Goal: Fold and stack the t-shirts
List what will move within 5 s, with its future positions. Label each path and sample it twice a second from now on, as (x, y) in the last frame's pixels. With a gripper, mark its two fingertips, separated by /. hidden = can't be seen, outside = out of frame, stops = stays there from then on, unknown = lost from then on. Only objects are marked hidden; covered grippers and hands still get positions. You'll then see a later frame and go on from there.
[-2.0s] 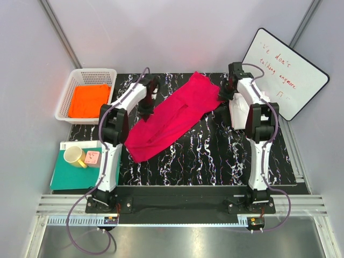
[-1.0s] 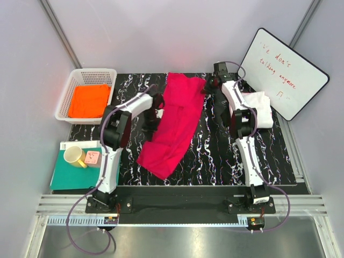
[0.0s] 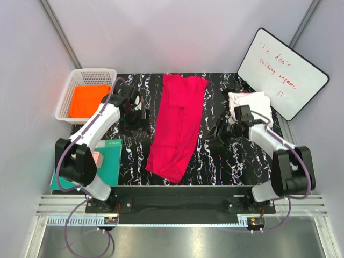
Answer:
red t-shirt: (177, 127) (177, 127) (178, 127) (179, 128) (182, 128) (185, 128) stops
robot's left gripper: (133, 135)/(150, 134) (134, 149)/(151, 146) (132, 149)/(150, 148) (132, 148)/(150, 147) (133, 145)/(151, 144) (160, 158)/(166, 159) (173, 175)/(176, 177) (171, 178)/(178, 181) (171, 178)/(171, 178) (164, 180)/(164, 180) (155, 182)/(159, 183)
robot's right gripper: (203, 138)/(208, 144) (189, 165)/(200, 174) (169, 174)/(177, 179) (180, 178)/(180, 178) (198, 180)/(198, 180) (204, 179)/(204, 179) (205, 179)/(205, 179) (205, 179)/(205, 179) stops

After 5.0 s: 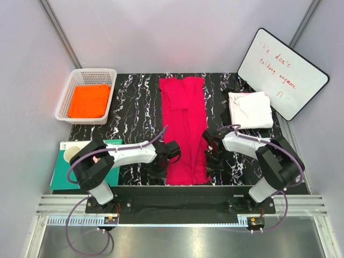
red t-shirt: (185, 131) (185, 131) (185, 131) (185, 131) (185, 129) (184, 122) (184, 116) (183, 111) stops
robot's left gripper: (155, 182)/(159, 183) (144, 179)/(163, 183) (151, 175)/(167, 171) (163, 179)/(175, 176) (170, 180)/(170, 180) (169, 167)/(169, 167) (166, 139)/(166, 139) (168, 118)/(168, 118) (155, 119)/(170, 114) (151, 118)/(166, 113) (152, 135)/(166, 129)
robot's right gripper: (207, 178)/(208, 178) (200, 173)/(217, 176) (206, 178)/(220, 188) (203, 174)/(215, 183) (206, 176)/(206, 176) (200, 163)/(200, 163) (197, 132)/(197, 132) (199, 113)/(199, 113) (194, 105)/(205, 110) (193, 100)/(207, 106) (197, 119)/(207, 124)

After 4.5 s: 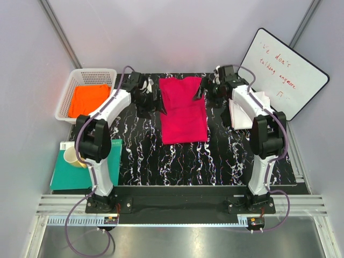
red t-shirt: (183, 110) (183, 110) (183, 110) (183, 110) (186, 110) (186, 110) (186, 110) (189, 117) (188, 120) (186, 118) (184, 115)
robot's left gripper: (151, 118)/(166, 113) (152, 135)/(166, 129) (150, 138)/(165, 132) (150, 137)/(164, 131) (150, 137)/(164, 130) (158, 138)/(171, 132) (172, 142)/(176, 139) (174, 144)/(174, 144) (171, 157)/(171, 157) (172, 129)/(172, 129) (168, 113)/(168, 113)
robot's right gripper: (193, 100)/(207, 106) (197, 119)/(207, 124) (197, 112)/(204, 116) (200, 113)/(200, 113) (208, 112)/(208, 112) (206, 116)/(215, 121) (206, 133)/(215, 138) (209, 147)/(209, 147) (213, 151)/(213, 151) (213, 122)/(213, 122) (207, 100)/(207, 100)

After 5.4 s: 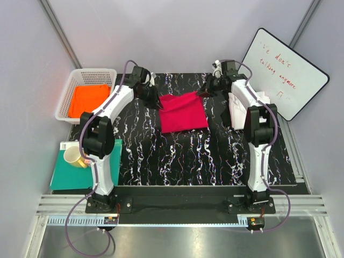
red t-shirt: (183, 112) (182, 111) (182, 111) (182, 111) (183, 111) (187, 108) stops
robot's left gripper: (162, 108)/(163, 108) (151, 111)/(165, 105) (143, 109)/(158, 104) (143, 112)/(157, 106) (144, 112)/(158, 106) (144, 115)/(158, 109) (144, 117)/(158, 112) (143, 124)/(157, 118) (140, 128)/(155, 123) stops
robot's right gripper: (197, 95)/(198, 95) (193, 76)/(201, 80) (187, 80)/(195, 84) (188, 92)/(192, 94) (193, 94)/(193, 94) (200, 87)/(202, 88) (197, 87)/(209, 93) (178, 89)/(178, 89) (166, 94)/(166, 94) (177, 98)/(177, 98) (182, 84)/(190, 90)

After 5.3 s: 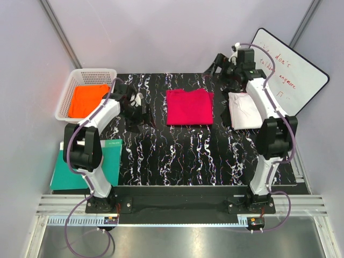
red t-shirt: (189, 108) (189, 108) (189, 108) (193, 111) (202, 112) (220, 106) (237, 104) (247, 108) (252, 106) stops
folded white t-shirt: (250, 110) (250, 110) (250, 110) (250, 110) (250, 110) (250, 110) (251, 111) (255, 113) stops
robot's right gripper: (203, 76)/(215, 82) (205, 108)/(217, 115) (202, 106)/(212, 111) (198, 114)/(198, 114) (218, 111)/(218, 111) (226, 96)/(226, 96) (250, 100)/(250, 100) (266, 107)/(266, 107) (270, 98)/(270, 98) (272, 103)/(282, 105) (271, 89)/(290, 96)

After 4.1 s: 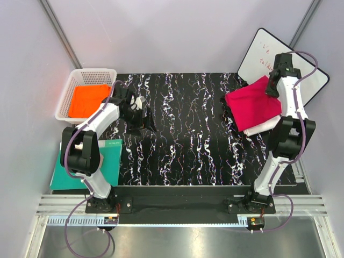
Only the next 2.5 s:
robot's left gripper: (142, 135)/(156, 131) (142, 135)/(156, 132) (142, 136)/(156, 132) (143, 136)/(157, 133) (143, 136)/(157, 133) (139, 123)/(155, 121)
robot's right gripper: (273, 97)/(273, 97) (270, 104)/(287, 107) (272, 94)/(272, 94) (258, 117)/(258, 117) (257, 116)/(257, 116) (232, 88)/(250, 93)

